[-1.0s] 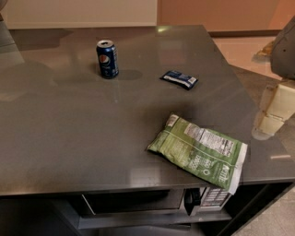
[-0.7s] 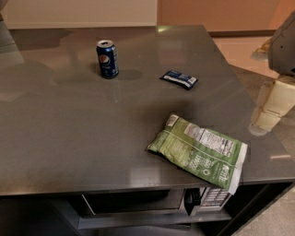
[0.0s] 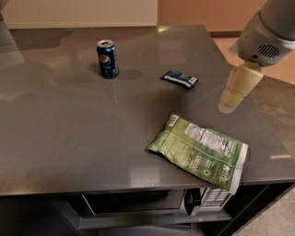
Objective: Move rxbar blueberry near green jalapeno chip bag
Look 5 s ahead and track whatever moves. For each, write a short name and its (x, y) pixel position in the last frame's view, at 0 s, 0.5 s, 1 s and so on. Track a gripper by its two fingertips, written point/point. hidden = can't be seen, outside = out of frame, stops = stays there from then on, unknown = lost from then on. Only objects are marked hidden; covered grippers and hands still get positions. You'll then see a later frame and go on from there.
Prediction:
blue rxbar blueberry bar: (179, 80) (179, 80) (179, 80) (179, 80) (179, 80) (179, 80) (178, 81) (178, 84) (182, 89) (187, 98) (193, 106)
robot gripper: (224, 110)/(229, 51) (207, 103)/(215, 53) (190, 96)/(201, 56) (178, 91)/(190, 58) (176, 92)/(188, 62) (176, 91)/(185, 68) (177, 88)/(183, 74) (180, 89)/(183, 79) (184, 94)/(187, 84) (189, 104)/(192, 93) (194, 113)/(197, 101)

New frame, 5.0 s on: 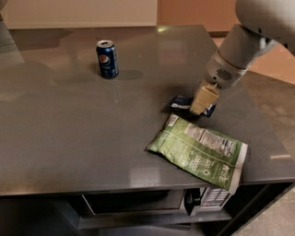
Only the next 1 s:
blue rxbar blueberry bar: (193, 106) (195, 110) (194, 113)

